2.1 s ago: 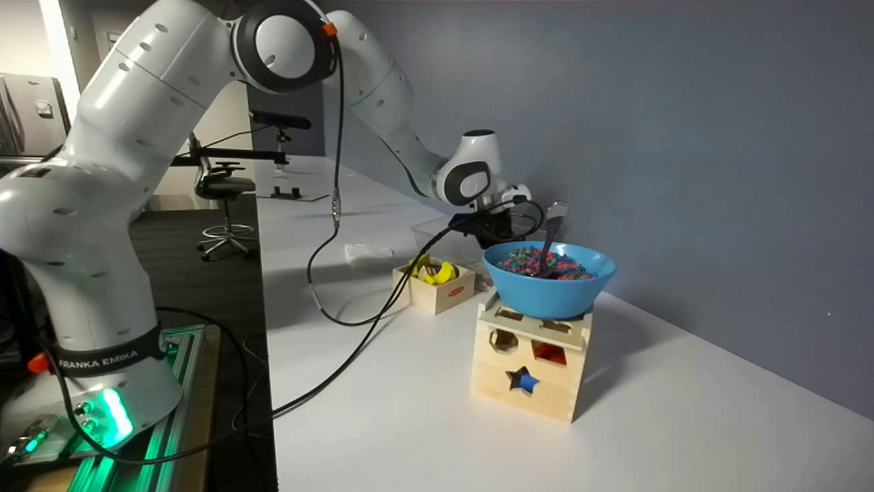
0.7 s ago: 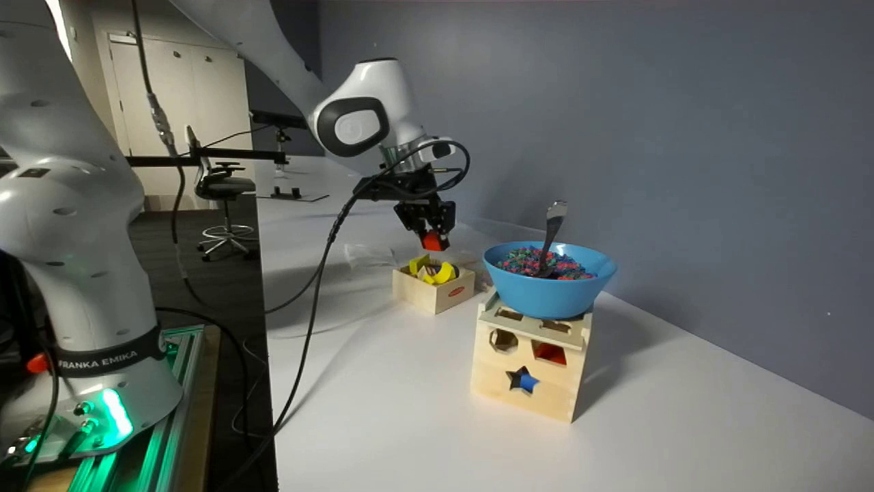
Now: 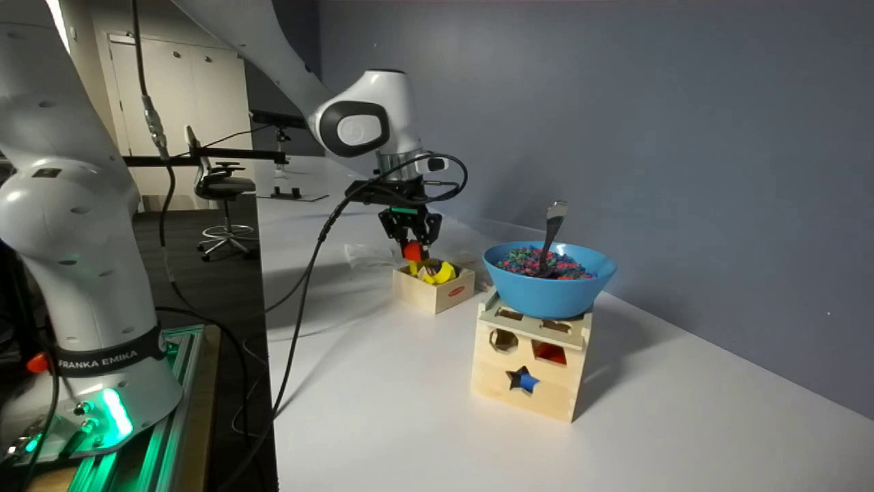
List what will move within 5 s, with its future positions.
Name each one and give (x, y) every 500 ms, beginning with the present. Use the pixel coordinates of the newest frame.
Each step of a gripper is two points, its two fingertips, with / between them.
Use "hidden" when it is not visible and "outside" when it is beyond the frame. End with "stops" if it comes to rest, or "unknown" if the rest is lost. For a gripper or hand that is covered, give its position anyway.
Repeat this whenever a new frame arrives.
red block: (412, 251) (425, 255) (434, 260) stops
gripper: (424, 259)/(408, 256) (436, 261)/(421, 258) (449, 259)/(426, 255) (472, 225)/(438, 227) (506, 219)/(473, 220) (507, 259)/(477, 255) (510, 274)/(480, 268) (507, 280)/(485, 275) (493, 263)/(487, 262) (496, 255)/(488, 254) (531, 262)/(506, 265)

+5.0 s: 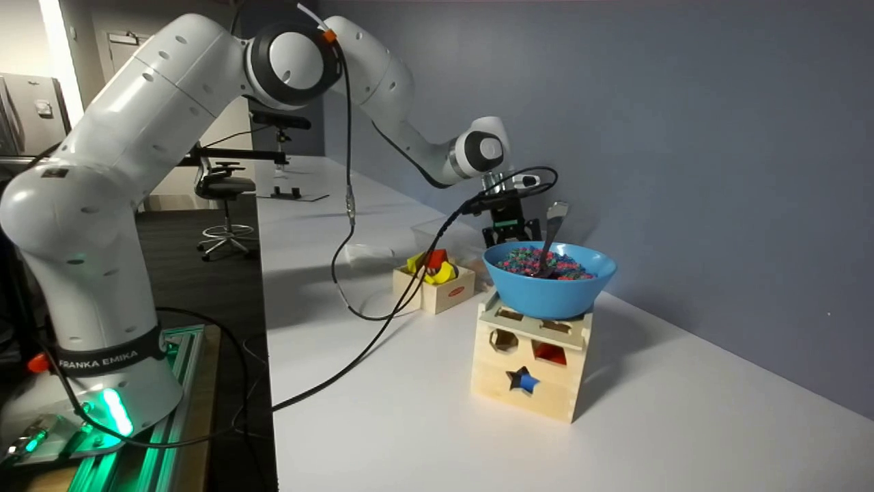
blue block: hidden hidden hidden (498, 238) (490, 237) (461, 243) (430, 249) (416, 248) (411, 245) (419, 250) (420, 262)
gripper: (531, 262)/(506, 265) (524, 282)/(496, 286) (512, 282)/(499, 284) (517, 250)/(504, 252) (504, 237)/(489, 237) (472, 247)/(456, 246) (437, 256)/(422, 254) (419, 252)/(402, 250) (420, 250)/(404, 247) (428, 254)/(412, 250) (441, 250)/(408, 244)

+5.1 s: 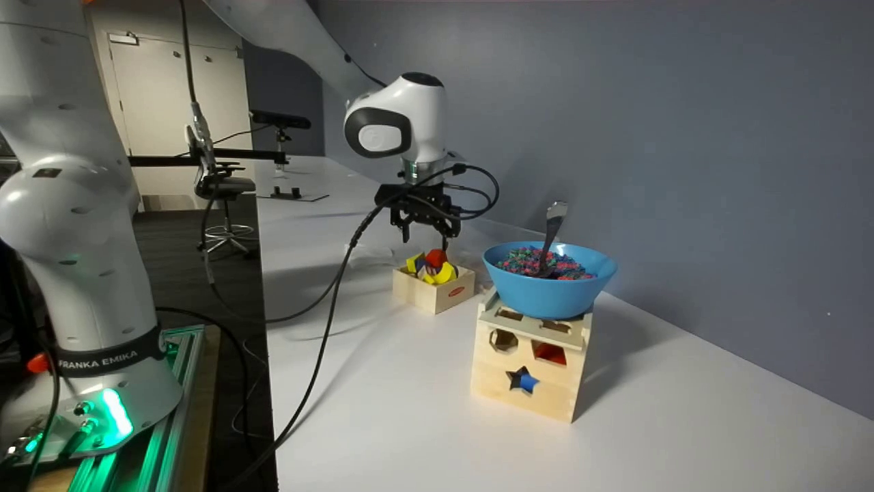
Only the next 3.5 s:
clear plastic container: (472, 245) (472, 245) (472, 245) (475, 245) (487, 246) (521, 250) (542, 253) (545, 256)
gripper: (443, 249)/(408, 242) (468, 226)/(433, 225) (469, 234)/(433, 240) (463, 235)/(432, 242) (470, 254)/(455, 257) (481, 247)/(480, 247) (501, 249)/(499, 250) (497, 245)/(487, 247)

